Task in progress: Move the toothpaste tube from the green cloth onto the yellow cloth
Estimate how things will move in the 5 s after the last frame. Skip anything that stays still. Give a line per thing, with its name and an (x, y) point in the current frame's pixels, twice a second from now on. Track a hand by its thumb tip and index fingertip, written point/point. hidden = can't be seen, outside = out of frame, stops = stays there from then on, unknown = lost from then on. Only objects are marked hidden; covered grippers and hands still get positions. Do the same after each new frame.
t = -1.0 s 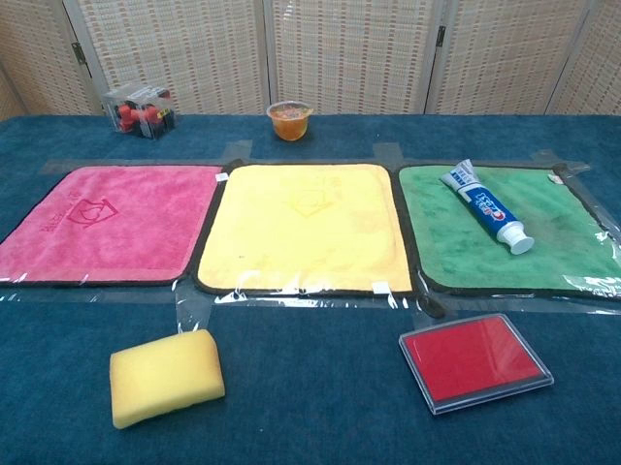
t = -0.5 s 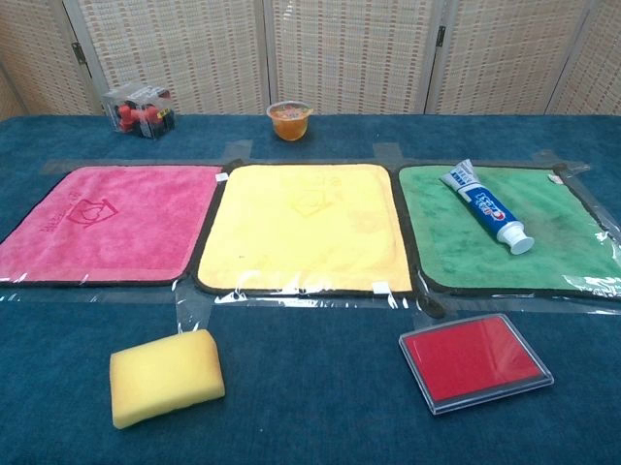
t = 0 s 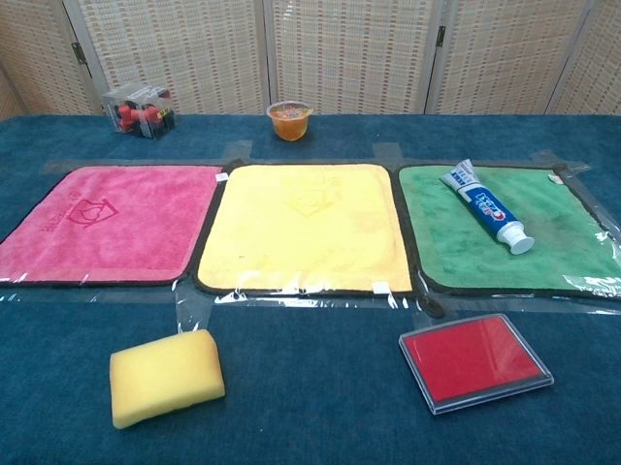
blue and white toothpaste tube: (488, 206) (488, 206) (488, 206) (488, 206) (488, 206) (476, 206) (444, 203) (409, 198) (398, 196) stops
five-fingered robot hand: outside (619, 171)/(591, 88) (597, 184)/(548, 102) (555, 201)/(492, 126) (528, 213)/(463, 144) (502, 216)/(437, 150) (462, 209)/(397, 141) (423, 195)/(360, 119) (447, 191)/(389, 119) (466, 191)/(414, 125) (458, 193)/(411, 133)

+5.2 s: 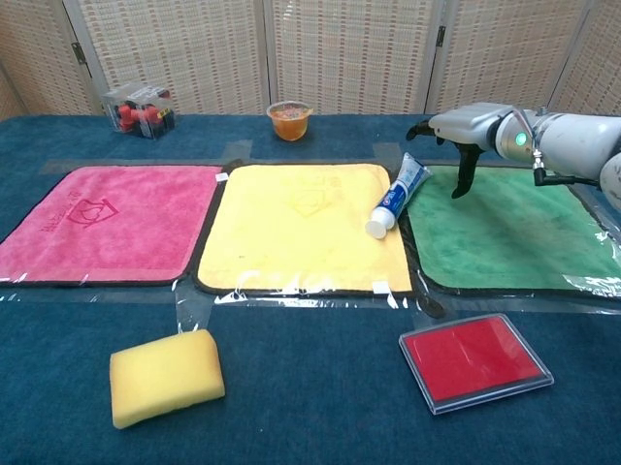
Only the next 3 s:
blue and white toothpaste tube: (398, 196) (398, 196) (398, 196) (373, 219) (339, 226) (349, 228) (351, 228)
five-fingered robot hand: (454, 196)/(408, 138) (444, 196)/(402, 139) (433, 200)/(394, 146) (387, 214)/(347, 164) (358, 209)/(313, 155) (415, 165)/(369, 99) (550, 119)/(518, 41)

